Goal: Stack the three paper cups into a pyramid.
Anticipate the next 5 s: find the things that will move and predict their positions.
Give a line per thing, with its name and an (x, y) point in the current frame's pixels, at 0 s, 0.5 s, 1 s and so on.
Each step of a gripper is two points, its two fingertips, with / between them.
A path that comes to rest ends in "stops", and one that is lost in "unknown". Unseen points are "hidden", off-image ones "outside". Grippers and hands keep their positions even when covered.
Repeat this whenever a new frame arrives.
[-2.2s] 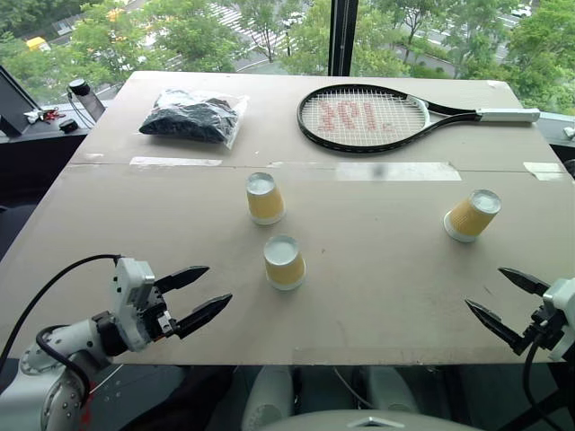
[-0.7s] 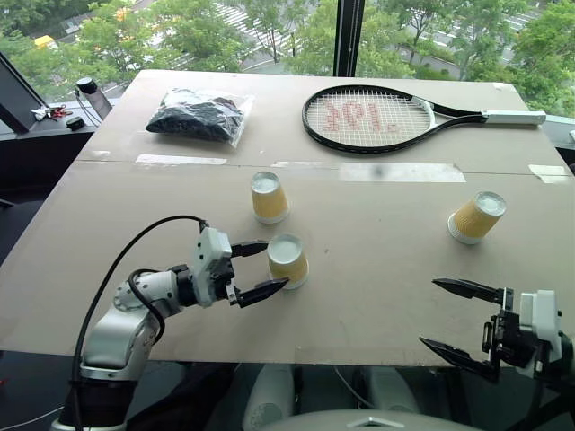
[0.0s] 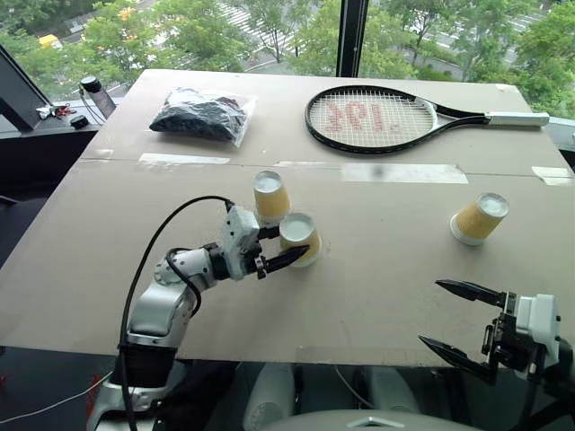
yellow paper cup: (300, 240) (323, 220) (332, 216) stops
yellow paper cup: (474, 217) (474, 217) (474, 217) (474, 217) (474, 217) (473, 217) (460, 215) (410, 216) (368, 220) (365, 224) (366, 226)
left gripper: (292, 227)/(310, 246) (319, 207)/(335, 226) (329, 203)/(346, 221) (316, 203)/(336, 226) (299, 210)/(319, 241) (282, 239)/(293, 282) (281, 244)/(291, 289) (259, 252)/(269, 297) (239, 259)/(249, 306) (238, 261)/(248, 307) (232, 253)/(245, 295)
right gripper: (435, 282)/(418, 336) (448, 267)/(422, 313) (461, 257)/(430, 297) (481, 236)/(442, 270) (499, 212)/(454, 237) (495, 199)/(461, 210) (480, 191)/(449, 200) (424, 189)/(397, 207) (377, 192)/(355, 215) (369, 197)/(349, 222) (366, 195)/(348, 228)

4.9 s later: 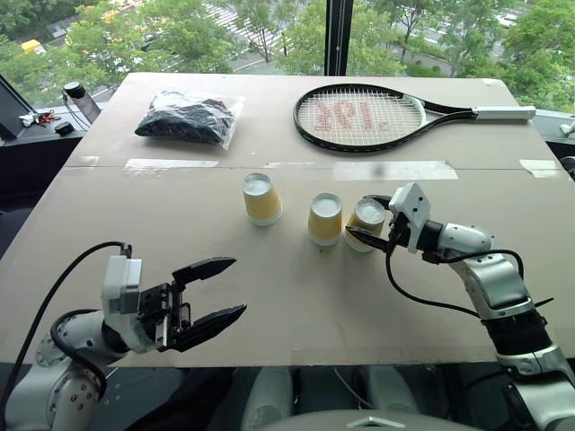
yellow paper cup: (267, 198) (267, 198) (267, 198) (271, 193) (307, 185) (351, 179) (353, 179) (353, 178) (357, 182) (361, 185) (364, 188)
left gripper: (236, 260)/(246, 305) (216, 227)/(238, 252) (243, 191)/(267, 210) (261, 178)/(282, 193) (300, 169)/(318, 184) (348, 160)/(363, 179) (351, 161)/(366, 178) (351, 160)/(367, 177) (356, 160)/(370, 184) (361, 161)/(373, 191) (353, 167)/(365, 197)
right gripper: (363, 197)/(345, 227) (379, 187)/(358, 231) (426, 221)/(404, 274) (442, 234)/(416, 286) (463, 231)/(434, 278) (484, 225)/(455, 267) (468, 227)/(442, 273) (455, 226)/(431, 273) (453, 231)/(430, 276) (452, 235)/(429, 280) (455, 240)/(432, 284)

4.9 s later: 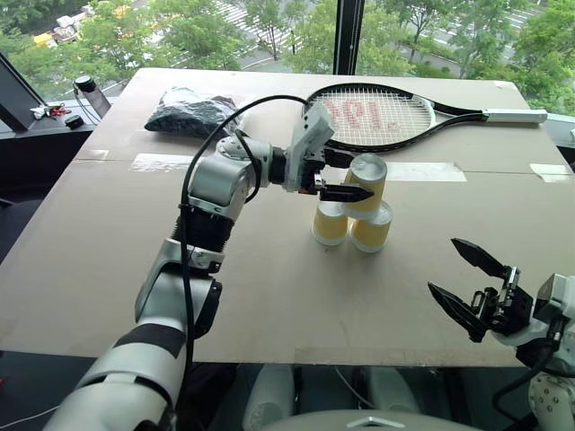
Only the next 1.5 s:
left gripper: (363, 162)/(374, 193) (315, 187)/(331, 215) (267, 213)/(288, 237) (239, 235)/(261, 259)
right gripper: (451, 239)/(428, 283) (473, 245)/(450, 287) (494, 251)/(473, 291) (517, 259)/(494, 297)

